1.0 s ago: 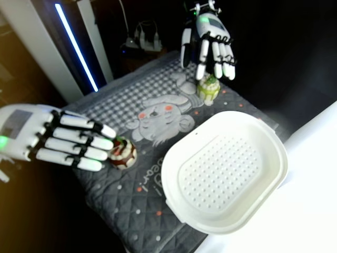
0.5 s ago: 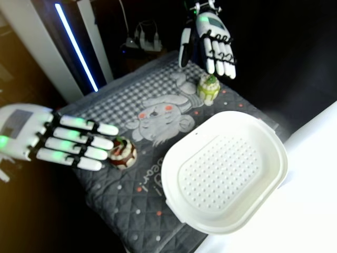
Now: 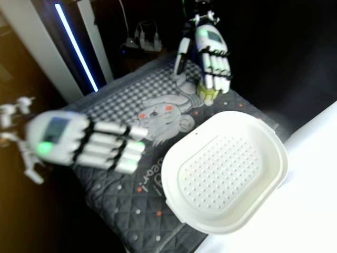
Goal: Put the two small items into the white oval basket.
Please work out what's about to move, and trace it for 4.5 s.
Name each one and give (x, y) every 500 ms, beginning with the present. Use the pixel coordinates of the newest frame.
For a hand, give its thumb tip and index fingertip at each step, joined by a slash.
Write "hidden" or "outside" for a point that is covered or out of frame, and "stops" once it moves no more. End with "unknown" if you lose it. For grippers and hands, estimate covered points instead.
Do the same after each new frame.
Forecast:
brown and white toy cake: hidden (123, 153) (123, 153) (116, 149) hidden hidden hidden (214, 175) (217, 177) (218, 178)
green and white toy cake: (209, 88) (209, 88) (209, 87) (207, 82) (224, 87) (233, 108) (236, 139) (240, 159) (247, 163) (252, 166)
left robot hand: (110, 133)/(146, 132) (110, 140)/(148, 144) (110, 142)/(146, 152) (110, 141)/(131, 150) (136, 144)/(161, 147) (157, 146)/(189, 147) (174, 148)/(214, 147) (170, 142)/(214, 140) (133, 126)/(178, 122) (111, 116)/(156, 112)
right robot hand: (176, 74)/(209, 87) (184, 81)/(214, 95) (194, 86)/(209, 101) (194, 85)/(210, 91) (208, 94)/(231, 97) (212, 105)/(245, 113) (208, 116)/(255, 136) (204, 111)/(256, 133) (198, 83)/(243, 90) (194, 66)/(235, 65)

